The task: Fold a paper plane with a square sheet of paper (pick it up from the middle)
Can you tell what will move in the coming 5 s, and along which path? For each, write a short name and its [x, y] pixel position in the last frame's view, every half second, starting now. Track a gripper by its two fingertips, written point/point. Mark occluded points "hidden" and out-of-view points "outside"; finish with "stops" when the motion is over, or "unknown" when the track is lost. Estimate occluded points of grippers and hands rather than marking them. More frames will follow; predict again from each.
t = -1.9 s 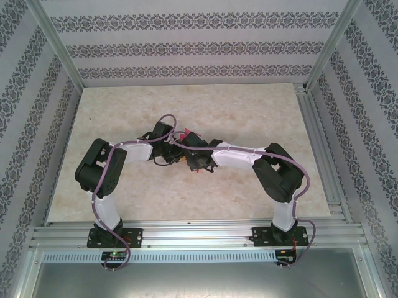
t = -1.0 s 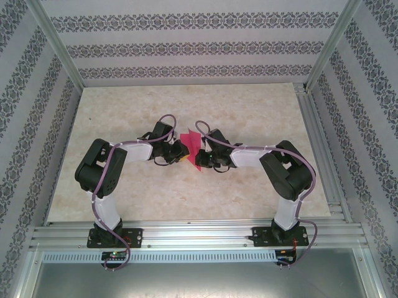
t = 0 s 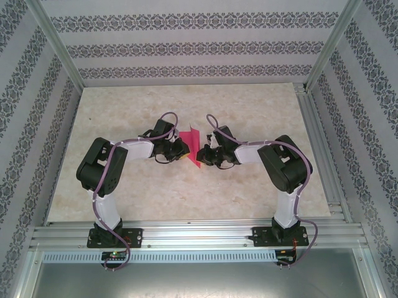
robot's right gripper: [196, 160]/[197, 160] [195, 159]/[196, 159] [195, 155]/[197, 156] [197, 158]/[198, 158] [196, 156]/[199, 158] [197, 150]/[200, 152] [198, 148]/[199, 149] [198, 152]/[199, 152] [195, 149]/[197, 150] [194, 149]/[195, 150] [193, 151]/[194, 152]

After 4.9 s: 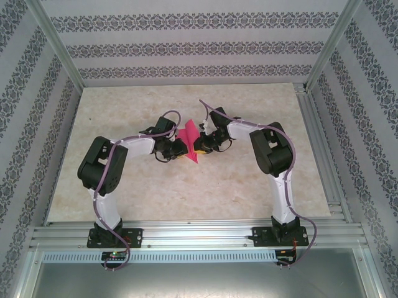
robot's left gripper: [184, 155]/[187, 153] [180, 144]/[185, 141] [183, 141]/[185, 139] [182, 143]/[184, 142] [182, 143]/[184, 142] [179, 146]/[181, 145] [179, 146]/[181, 145] [178, 147]/[179, 146] [176, 143]/[180, 141] [175, 148]/[178, 147] [178, 152]/[179, 151]
robot's right gripper: [193, 152]/[194, 152] [190, 150]/[193, 151] [190, 145]/[194, 147] [194, 143]/[196, 143] [191, 141]/[191, 141] [189, 144]/[189, 144] [190, 145]/[191, 145] [189, 141]/[189, 141] [193, 147]/[193, 147] [189, 157]/[189, 157] [186, 152]/[186, 152]

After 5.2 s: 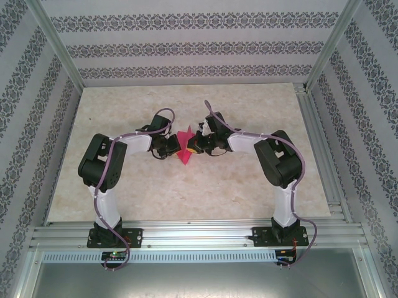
robot's left gripper: [179, 151]/[179, 151] [179, 150]/[179, 150] [179, 150]/[180, 150] [179, 150]/[180, 150] [179, 150]/[179, 150] [179, 150]/[179, 150] [179, 149]/[179, 149] [179, 148]/[179, 148] [178, 148]/[181, 147] [180, 152]/[186, 150] [186, 164]/[193, 163]
robot's right gripper: [186, 149]/[186, 149] [189, 152]/[189, 152] [190, 151]/[190, 151] [192, 151]/[192, 152] [191, 152]/[191, 152] [192, 150]/[192, 150] [192, 148]/[192, 148] [190, 145]/[190, 145] [194, 148]/[194, 148] [193, 143]/[193, 143] [193, 143]/[193, 143]

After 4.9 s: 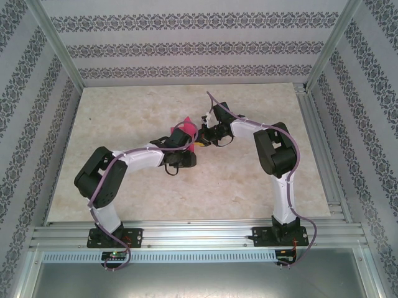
robot's left gripper: [186, 163]/[193, 163] [190, 158]/[196, 157] [191, 156]/[194, 155] [191, 156]/[195, 156] [192, 157]/[193, 157] [189, 163]/[190, 163] [182, 165]/[189, 165] [169, 158]/[172, 157] [173, 155]/[175, 154] [178, 154]/[180, 154] [184, 156]/[186, 155]
robot's right gripper: [193, 143]/[193, 143] [193, 143]/[193, 143] [193, 143]/[193, 143] [192, 143]/[192, 143] [192, 143]/[193, 143] [187, 150]/[187, 150] [186, 148]/[186, 148] [185, 148]/[185, 148] [188, 147]/[188, 147] stops

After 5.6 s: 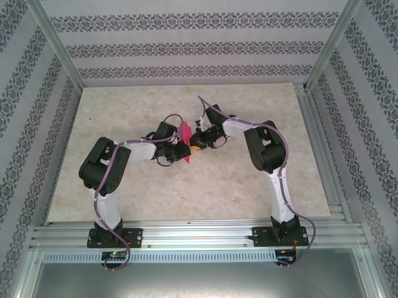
robot's left gripper: [188, 156]/[190, 154] [188, 155]/[191, 153] [186, 141]/[189, 139] [188, 141]/[190, 139] [185, 142]/[186, 142] [186, 143]/[186, 143] [186, 143]/[186, 143] [186, 143]/[186, 142] [186, 141]/[188, 140] [187, 133]/[188, 132] [186, 128]/[187, 127]
robot's right gripper: [189, 148]/[189, 148] [189, 148]/[189, 148] [189, 148]/[189, 148] [189, 148]/[190, 148] [189, 148]/[190, 148] [189, 146]/[191, 147] [185, 148]/[186, 148] [187, 156]/[187, 156] stops

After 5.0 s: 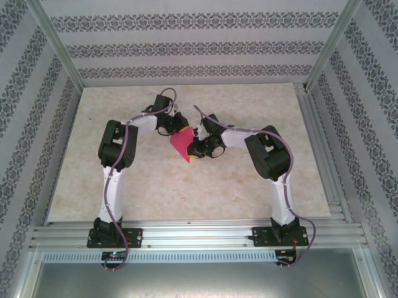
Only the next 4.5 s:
robot's left gripper: [186, 128]/[187, 126] [181, 115]/[183, 113] [179, 121]/[181, 119] [186, 132]/[187, 130] [186, 135]/[188, 133] stops

